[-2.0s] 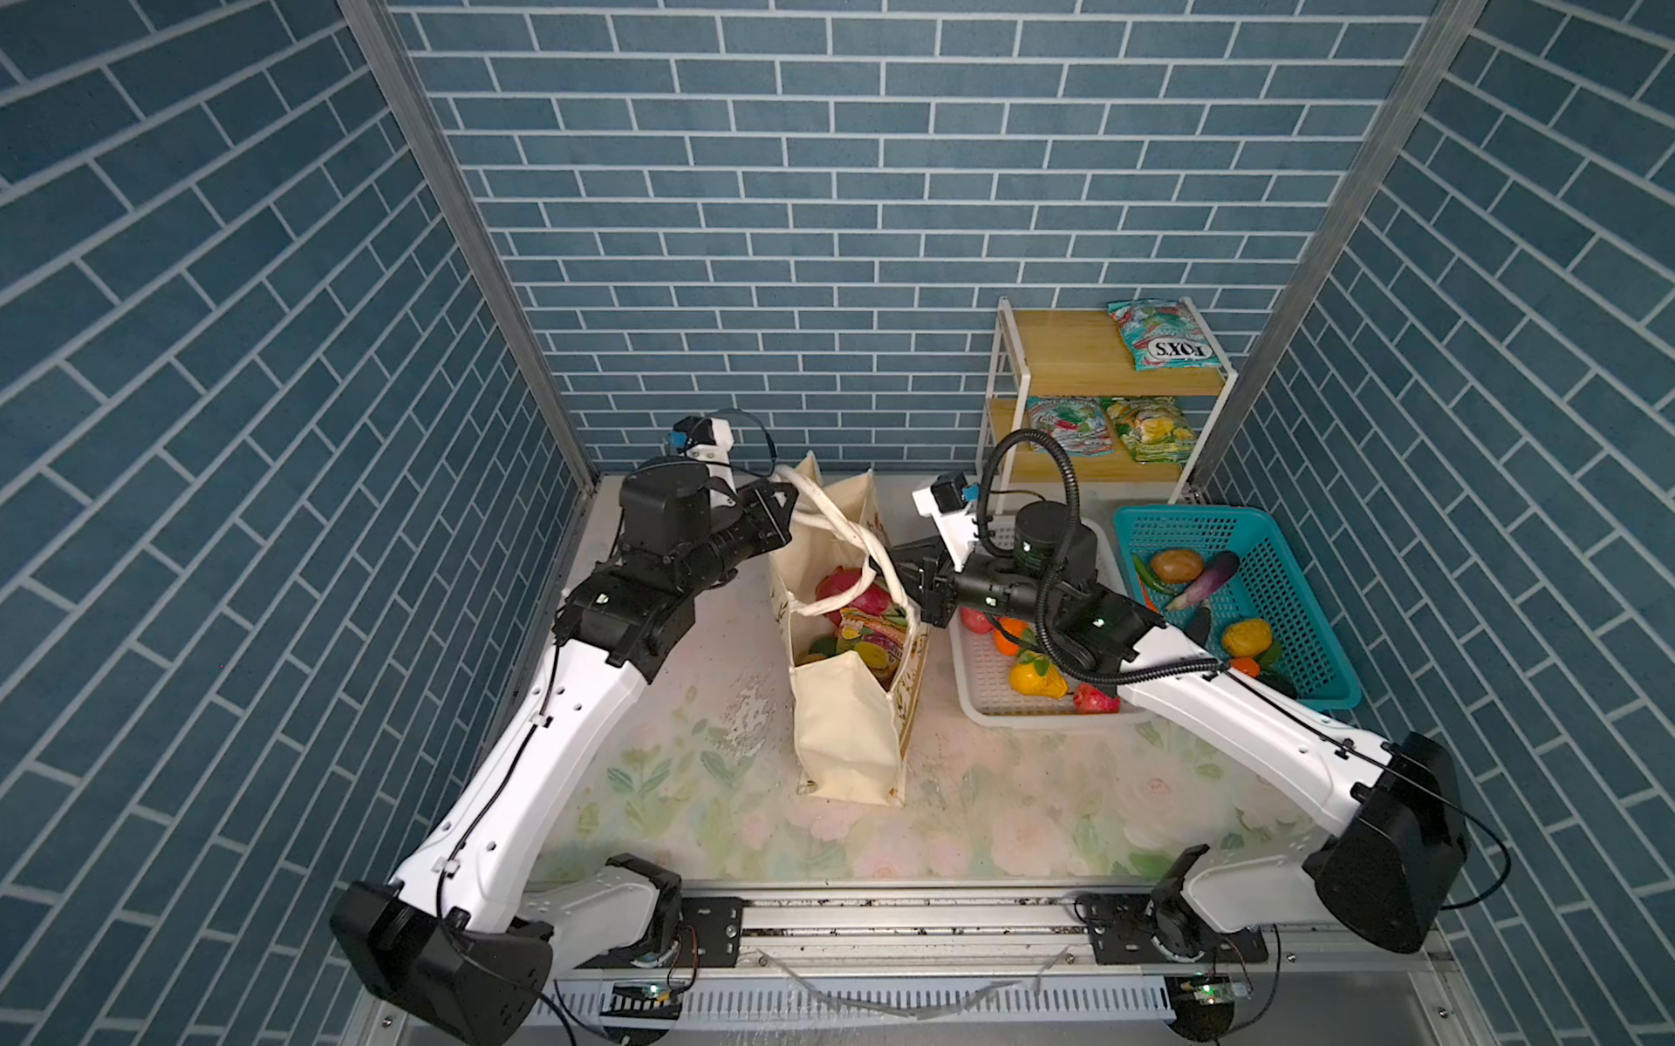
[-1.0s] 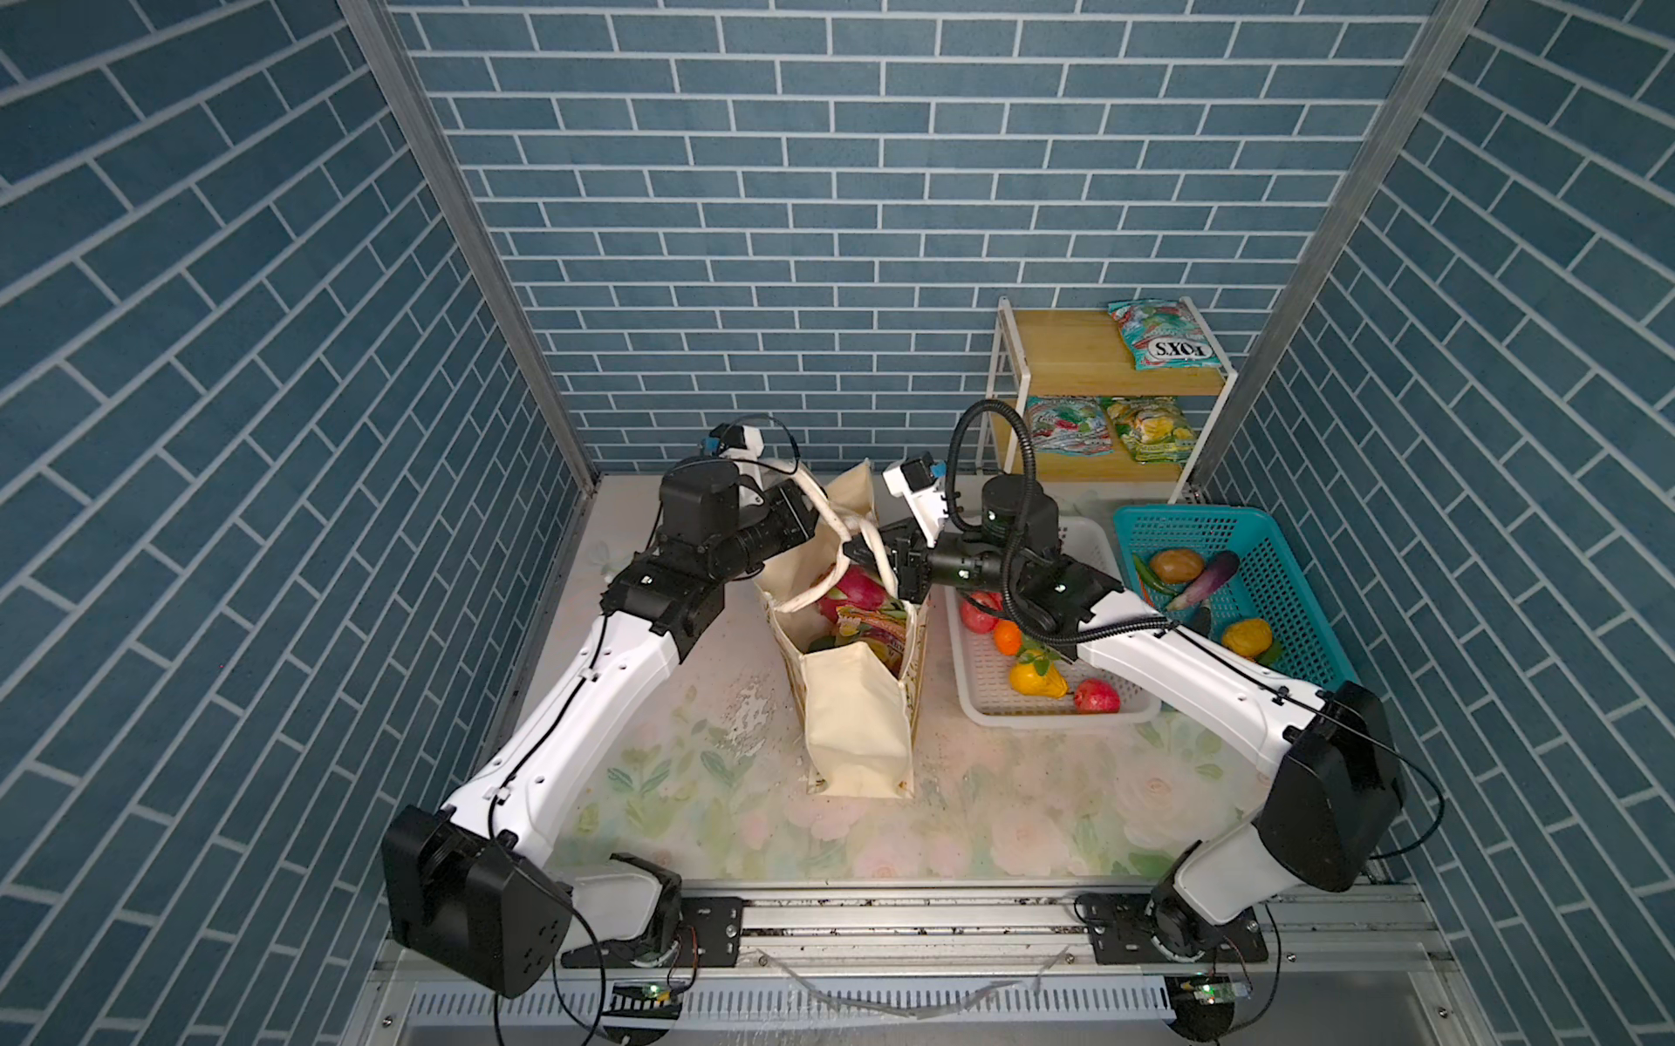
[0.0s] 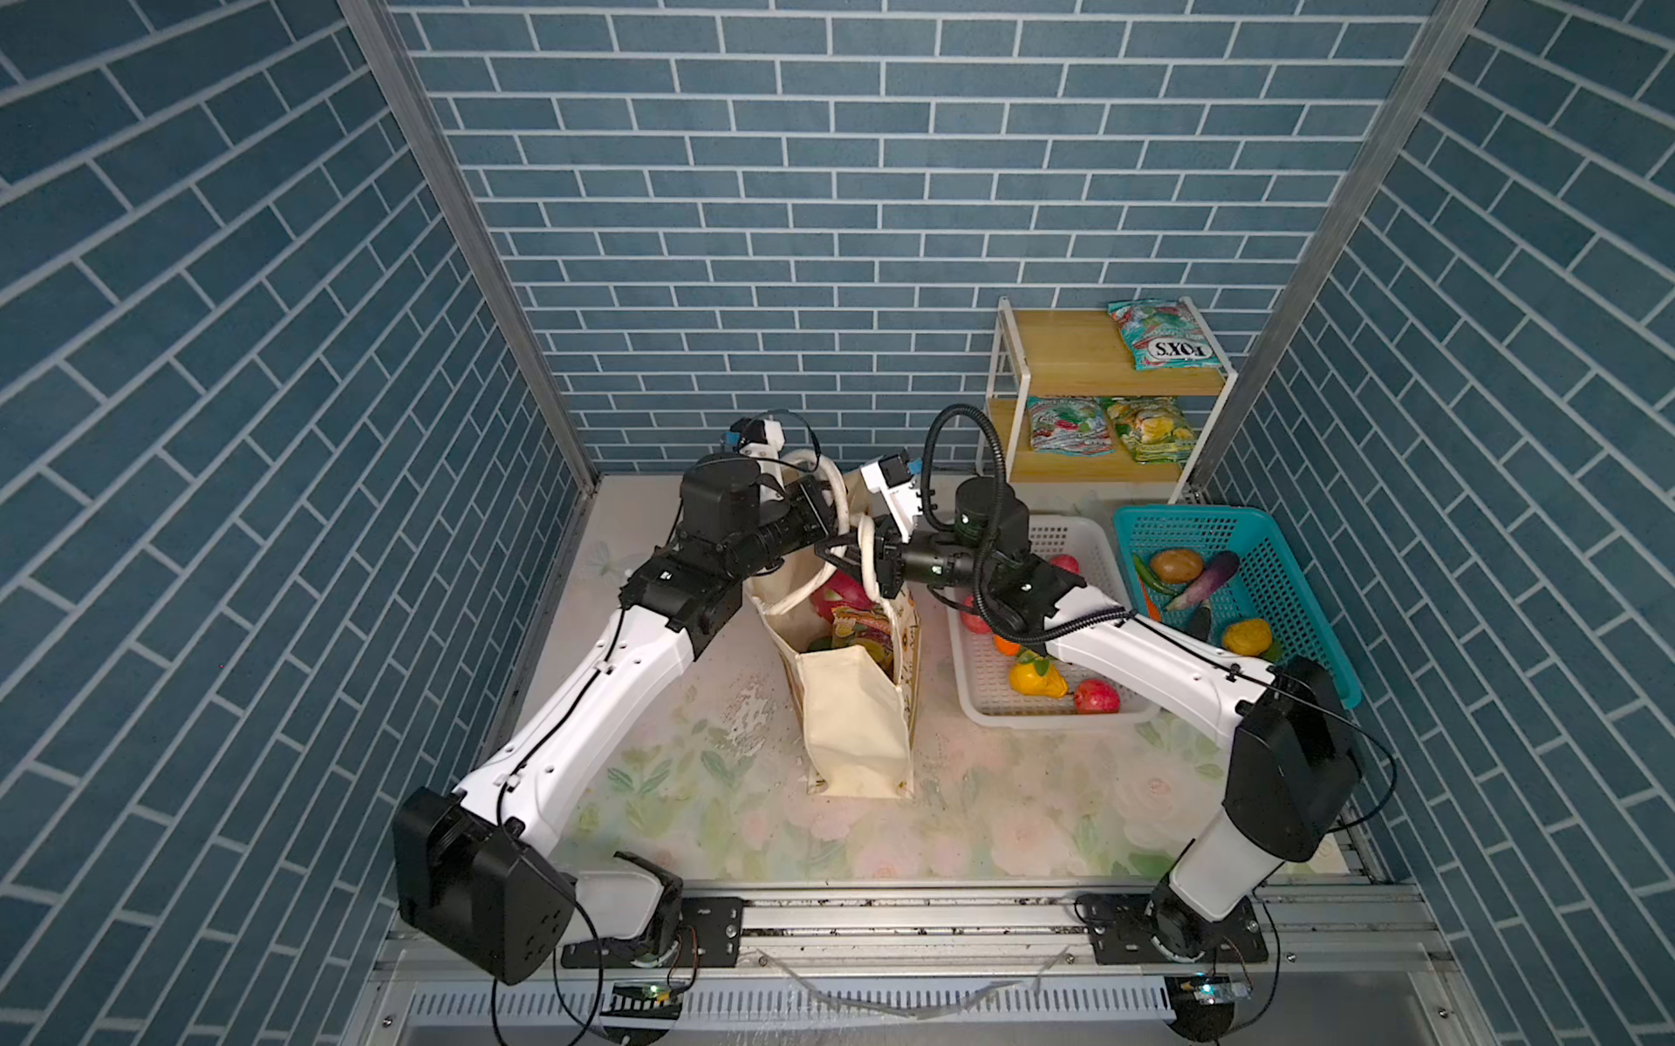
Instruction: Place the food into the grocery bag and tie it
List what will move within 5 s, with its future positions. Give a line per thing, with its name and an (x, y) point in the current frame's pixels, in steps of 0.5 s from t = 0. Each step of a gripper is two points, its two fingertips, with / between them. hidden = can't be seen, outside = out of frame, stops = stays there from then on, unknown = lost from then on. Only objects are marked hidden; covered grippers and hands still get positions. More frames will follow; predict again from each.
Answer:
cream canvas tote bag: (843, 641) (846, 640) (848, 636) (848, 638) (846, 642) (845, 650) (849, 658) (851, 668) stops
left gripper: (835, 499)/(837, 513) (818, 509)/(823, 519) (788, 533)/(791, 544) (774, 562)/(776, 573) (755, 570)/(758, 581) (719, 571)/(722, 581) (695, 582)/(697, 592) (686, 603)/(688, 614) (688, 608)/(688, 618) stops
right gripper: (822, 547)/(824, 560) (831, 545)/(831, 556) (852, 552)/(852, 562) (867, 550)/(867, 560) (885, 543)/(885, 554) (923, 547)/(923, 557) (955, 567)/(955, 578) (969, 579)/(969, 589) (976, 580)/(976, 590) (982, 580)/(982, 590) (989, 578)/(989, 588)

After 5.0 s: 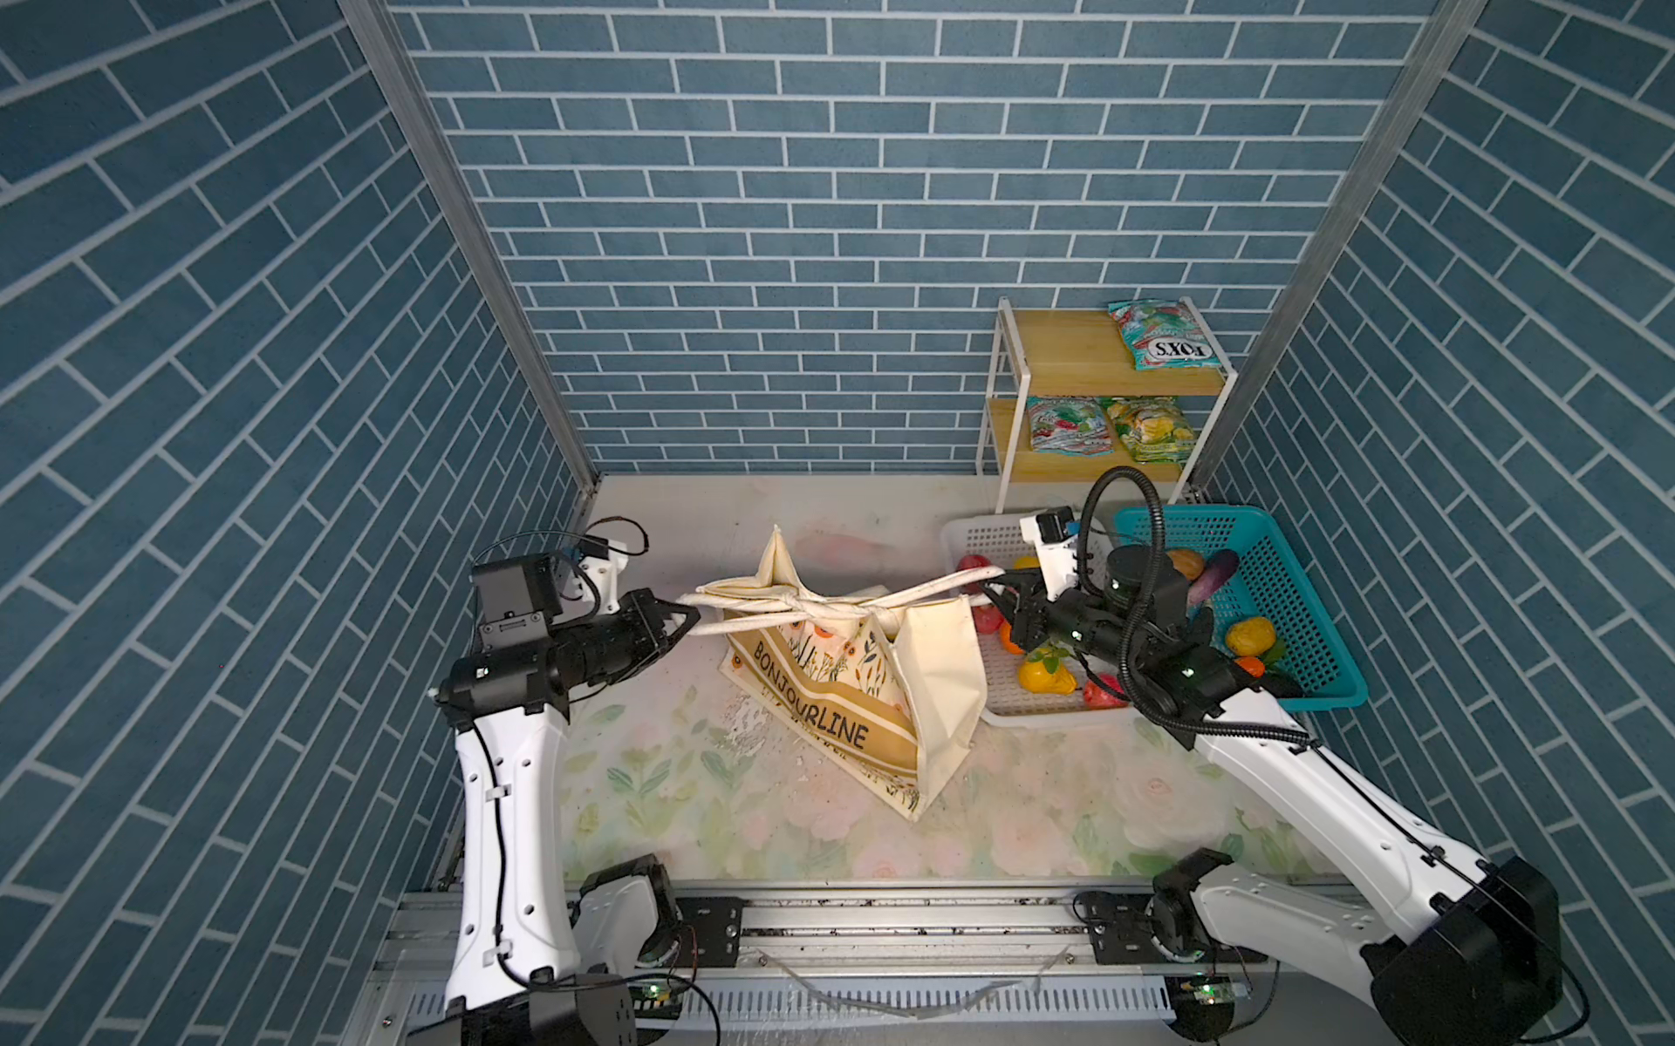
left gripper: (699, 609)/(699, 620) (712, 601)/(712, 612) (733, 565)/(733, 575) (729, 555)/(729, 565) (723, 562)/(723, 585) (717, 575)/(717, 617) (641, 586)/(662, 638) (598, 608)/(637, 655) (641, 630)/(673, 672) (654, 638)/(686, 680) (680, 641)/(704, 672)
right gripper: (989, 578)/(989, 588) (1000, 573)/(1000, 583) (997, 549)/(997, 560) (985, 539)/(985, 549) (987, 548)/(990, 564) (995, 565)/(1002, 588) (1030, 575)/(1042, 608) (1088, 572)/(1093, 610) (1118, 601)/(1110, 638) (1131, 612)/(1120, 649) (1144, 599)/(1128, 633)

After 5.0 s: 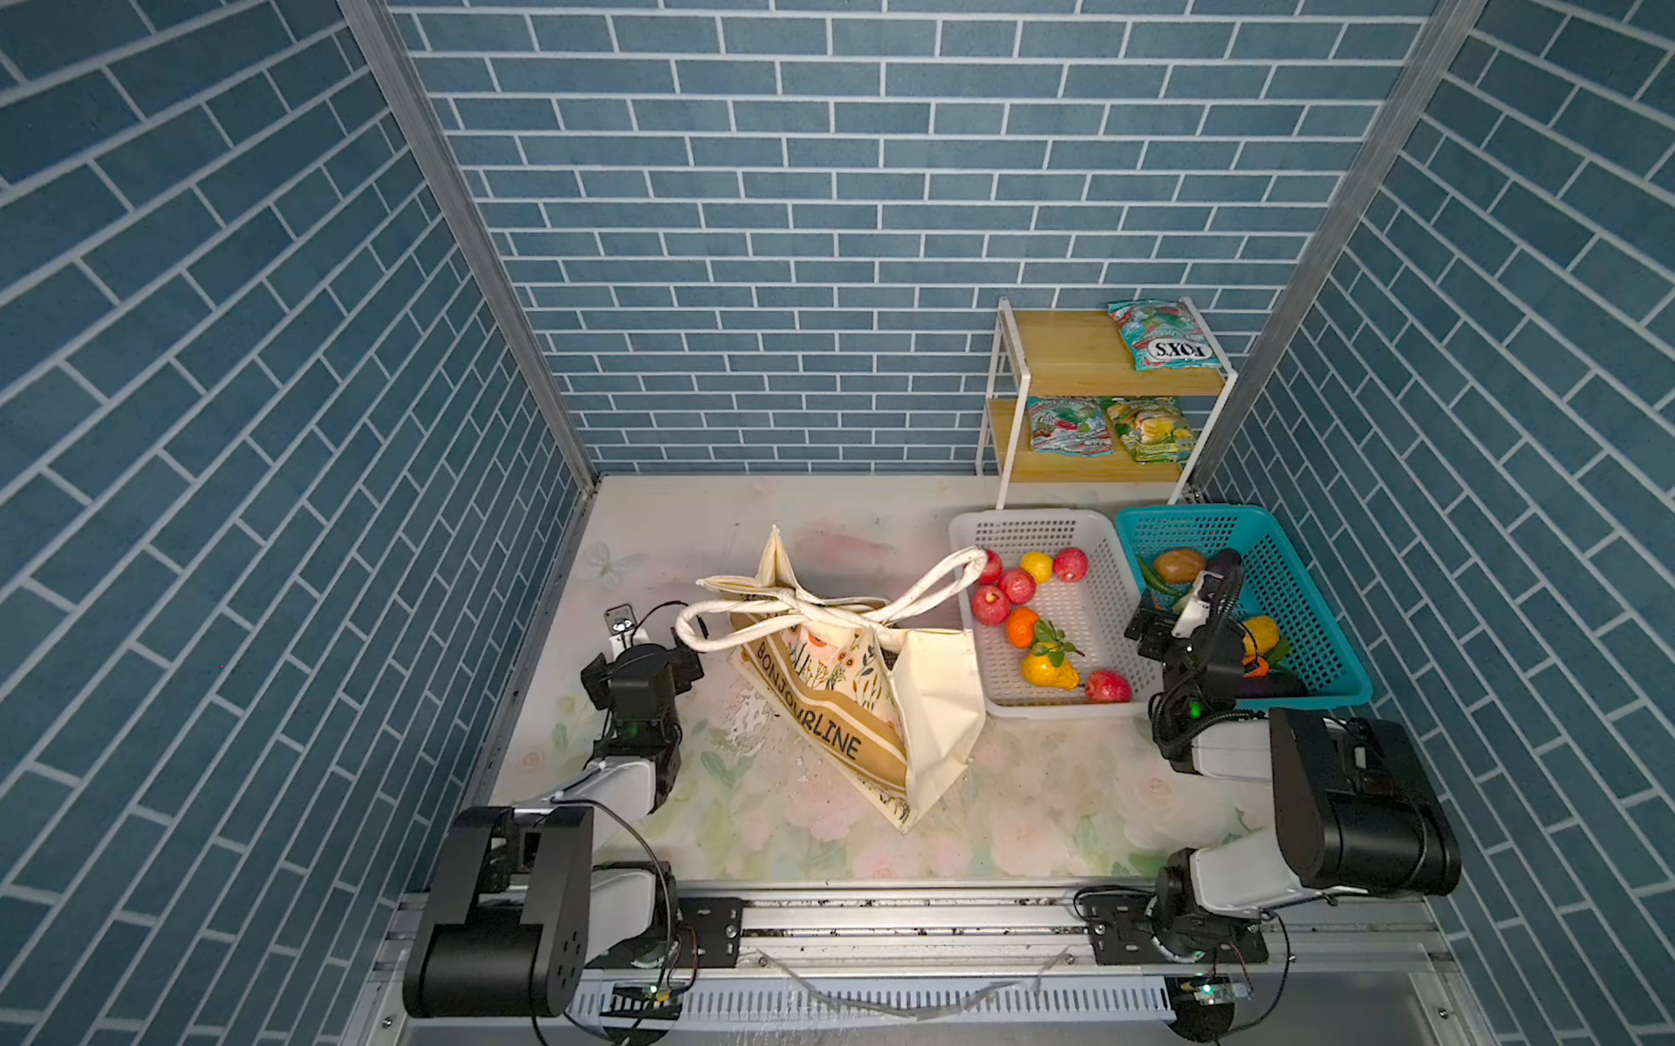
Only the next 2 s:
left gripper: (680, 641)/(704, 672) (696, 641)/(712, 667) (717, 615)/(722, 651) stops

